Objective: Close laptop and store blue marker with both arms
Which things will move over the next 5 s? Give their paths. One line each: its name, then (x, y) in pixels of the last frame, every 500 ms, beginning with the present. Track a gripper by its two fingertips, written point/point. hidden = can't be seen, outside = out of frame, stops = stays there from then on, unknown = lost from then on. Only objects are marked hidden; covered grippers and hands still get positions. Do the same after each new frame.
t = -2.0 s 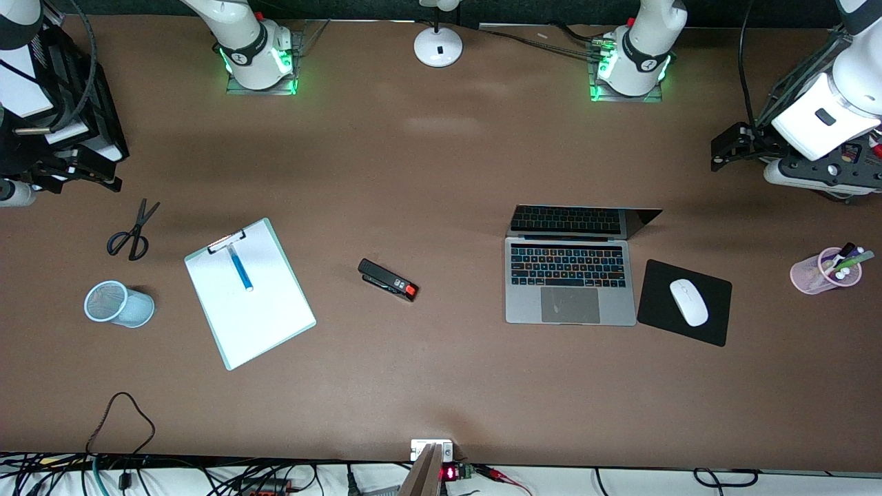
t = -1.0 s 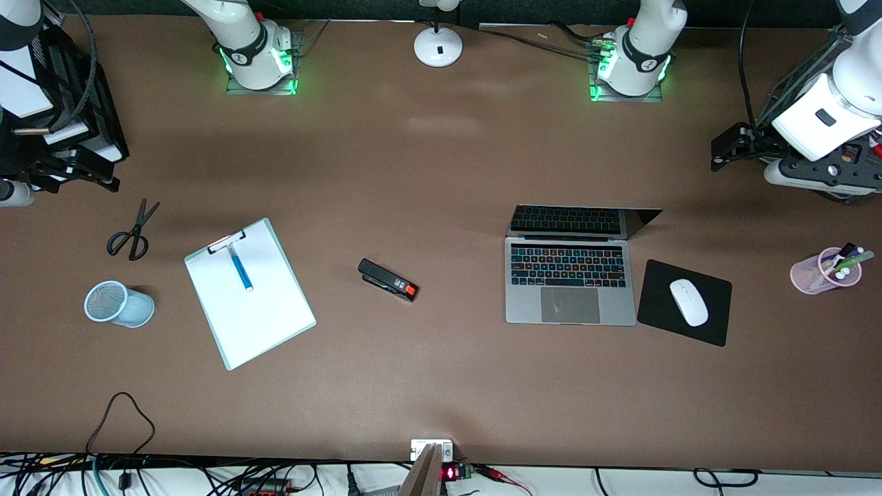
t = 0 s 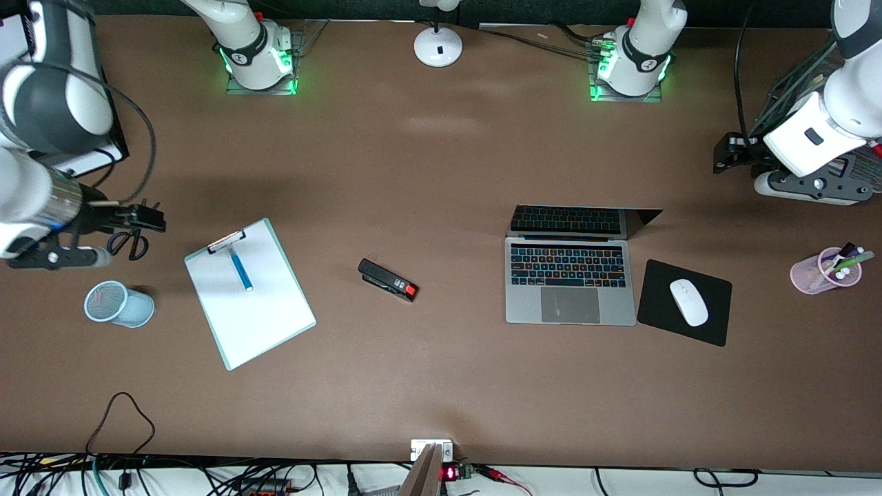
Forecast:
robot's left gripper: (714, 170)/(748, 174) (728, 168)/(728, 168) (725, 164)/(725, 164) (681, 166)/(681, 166) (651, 159)/(651, 159) (622, 160)/(622, 160) (601, 177)/(601, 177) (594, 190)/(595, 190) (586, 209)/(586, 209) (587, 224)/(588, 224) (587, 249)/(587, 249)
robot's right gripper: (115, 229)/(162, 228) (158, 257)/(201, 248) (179, 275)/(217, 261) (208, 283)/(240, 268) (221, 296)/(246, 279) (229, 294)/(252, 278) (234, 291)/(251, 280) (238, 290)/(250, 282) (241, 290)/(250, 283) (243, 289)/(249, 285) (238, 297)/(244, 293)

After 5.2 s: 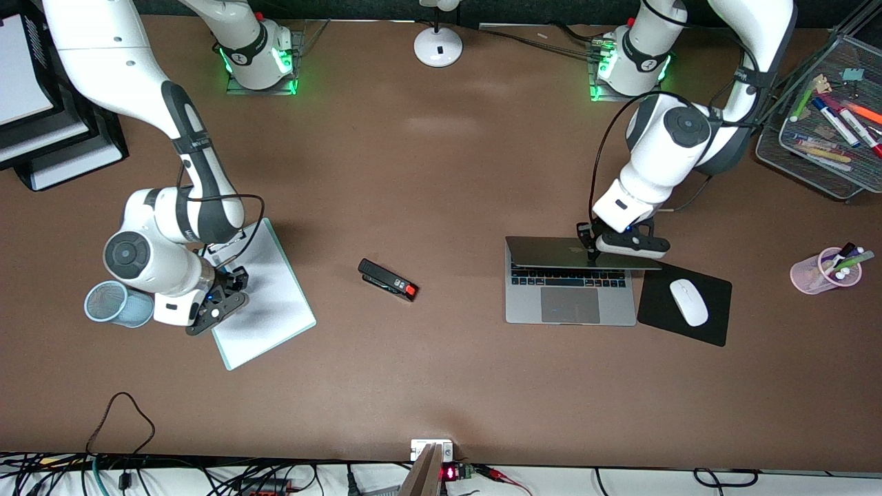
blue marker: (230, 274) (209, 277) (186, 281) (153, 285) (123, 287) (109, 289) (101, 292) (105, 294) stops
robot's left gripper: (587, 257)/(588, 257) (580, 273)/(580, 273) (584, 290)/(584, 290) (576, 300)/(577, 300) (574, 311)/(574, 311) (576, 316)/(576, 316) (577, 317)/(577, 318) (588, 311)/(588, 311) (612, 274)/(616, 275) (614, 244)/(646, 249) (619, 219)/(670, 225)
robot's right gripper: (233, 299)/(240, 295) (216, 302)/(223, 297) (189, 296)/(196, 292) (157, 291)/(164, 285) (130, 291)/(136, 284) (109, 295)/(115, 287) (104, 297)/(109, 289) (115, 299)/(119, 291) (113, 298)/(117, 291) (107, 300)/(112, 293) (104, 298)/(109, 292)

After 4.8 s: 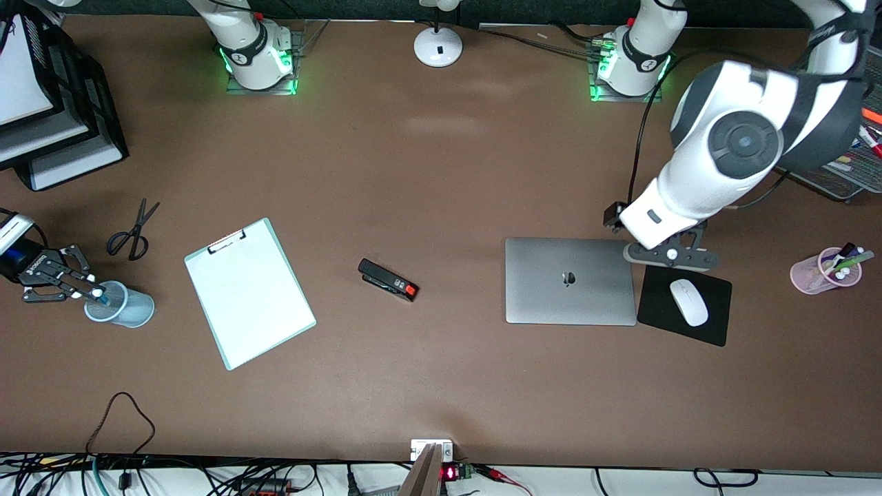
robot's left gripper: (614, 229)/(662, 235) (641, 202)/(694, 209) (692, 181)/(746, 191) (703, 181)/(757, 187) (706, 188)/(758, 191) (708, 184)/(761, 187) (708, 184)/(761, 187) (713, 185)/(767, 188) stops
robot's right gripper: (101, 299)/(107, 292) (101, 299)/(109, 289) (74, 312)/(104, 276) (78, 309)/(104, 270) (88, 309)/(115, 272) (87, 297)/(119, 266) (102, 272)/(139, 249) (111, 237)/(153, 225) (75, 199)/(128, 194) (41, 195)/(98, 194) (46, 190)/(103, 189)

